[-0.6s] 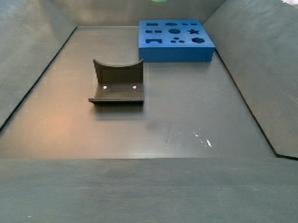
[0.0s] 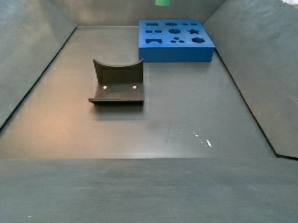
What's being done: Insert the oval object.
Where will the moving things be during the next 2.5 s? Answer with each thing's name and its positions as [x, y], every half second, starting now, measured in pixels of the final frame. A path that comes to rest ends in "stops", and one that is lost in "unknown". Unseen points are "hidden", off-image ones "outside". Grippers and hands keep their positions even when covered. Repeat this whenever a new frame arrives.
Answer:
green oval peg: [162, 3] [163, 6] [169, 8] [175, 13] [172, 13] [171, 13]

